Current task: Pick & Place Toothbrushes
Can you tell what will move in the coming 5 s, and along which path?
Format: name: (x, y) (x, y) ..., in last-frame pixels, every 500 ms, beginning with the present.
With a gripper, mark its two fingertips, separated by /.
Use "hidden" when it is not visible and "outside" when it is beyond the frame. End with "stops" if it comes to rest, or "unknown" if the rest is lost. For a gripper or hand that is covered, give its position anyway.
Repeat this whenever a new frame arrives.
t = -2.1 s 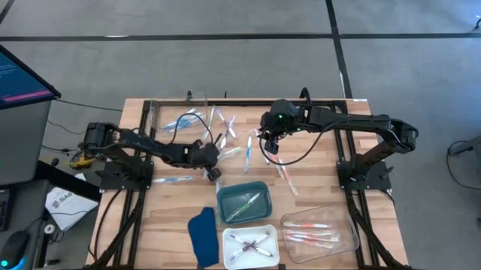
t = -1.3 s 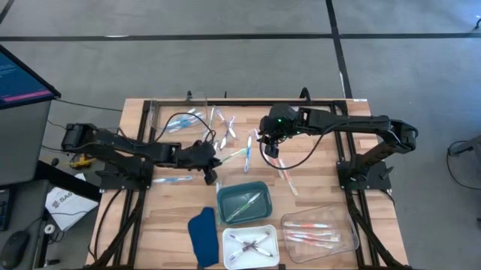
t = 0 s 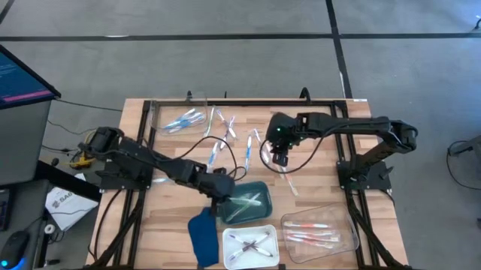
robot's left gripper: (230, 200)/(230, 201) (236, 203)/(235, 204) (239, 201)/(239, 203) (239, 199)/(238, 205) (239, 194)/(239, 201) (224, 166)/(225, 171) (210, 165)/(211, 168) (190, 170)/(191, 174) (178, 176)/(180, 179) (178, 177)/(179, 181) (172, 177)/(173, 181)

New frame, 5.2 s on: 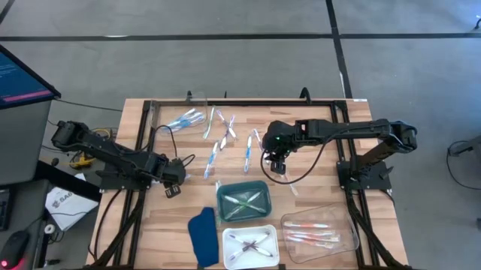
blue toothbrush: (171, 179) (172, 179) (178, 181) (186, 177) (194, 173) (191, 145) (183, 112) (180, 108) (182, 108) (184, 112) (184, 113)
robot's left gripper: (172, 178)/(173, 181) (175, 179)/(175, 180) (181, 180)/(181, 180) (184, 180)/(184, 180) (196, 171)/(196, 171) (196, 143)/(196, 143) (187, 112)/(187, 112) (180, 105)/(180, 105) (184, 106)/(184, 106) (187, 109)/(187, 109) (187, 114)/(187, 114)

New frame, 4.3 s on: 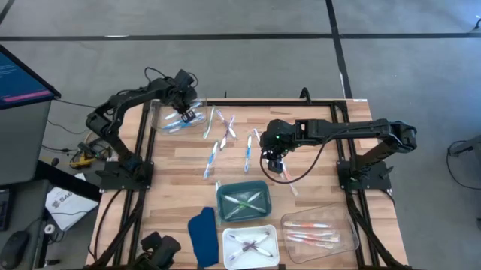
robot's left gripper: (185, 109)/(185, 109) (188, 111)/(188, 111) (187, 112)/(187, 113) (182, 107)/(186, 112) (183, 95)/(188, 101) (204, 111)/(207, 116) (220, 125)/(222, 130) (224, 135)/(224, 140) (224, 139)/(224, 144) stops
robot's right gripper: (261, 157)/(262, 152) (261, 157)/(262, 152) (261, 157)/(262, 152) (260, 157)/(261, 151) (260, 157)/(261, 151) (260, 157)/(260, 151) (257, 156)/(258, 150) (245, 149)/(246, 143) (240, 148)/(241, 143) (254, 140)/(257, 136) (257, 150)/(259, 145)

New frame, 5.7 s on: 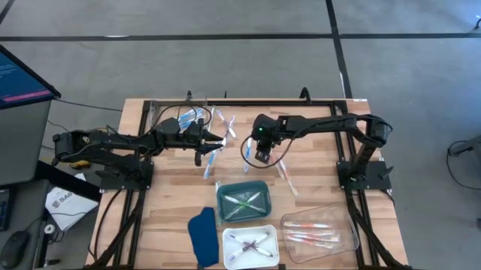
orange toothbrush: (275, 160) (275, 160) (275, 160) (275, 160) (275, 160) (275, 160) (275, 160) (275, 160) (275, 160) (276, 160) (286, 152)

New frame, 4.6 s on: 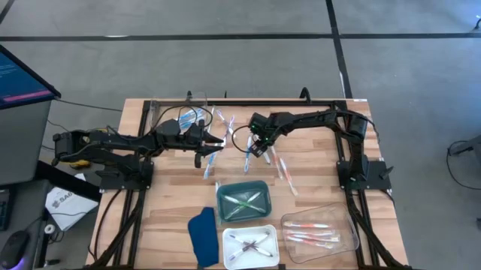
purple toothbrush: (262, 146) (260, 146) (260, 146) (262, 151) (258, 186) (247, 215) (243, 227) (248, 241) (250, 247) stops
orange toothbrush: (276, 160) (289, 150) stops
orange toothbrush: (288, 177) (298, 171) stops
robot's right gripper: (260, 150)/(263, 146) (261, 145)/(262, 145) (261, 140)/(261, 140) (258, 142)/(258, 142) (256, 177)/(256, 177) (250, 217)/(250, 217) (247, 227)/(247, 227) (260, 249)/(260, 249) (255, 245)/(255, 245) (255, 245)/(255, 245) (253, 241)/(253, 241)

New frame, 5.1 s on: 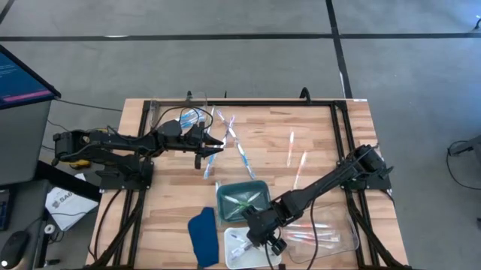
robot's right gripper: (253, 241)/(253, 241) (254, 245)/(251, 241) (251, 246)/(246, 238) (235, 236)/(232, 228) (230, 180)/(230, 175) (237, 151)/(238, 147) (242, 152)/(243, 148) (233, 182)/(234, 177) (259, 159)/(261, 155) (284, 149)/(288, 147) (296, 159)/(300, 157)

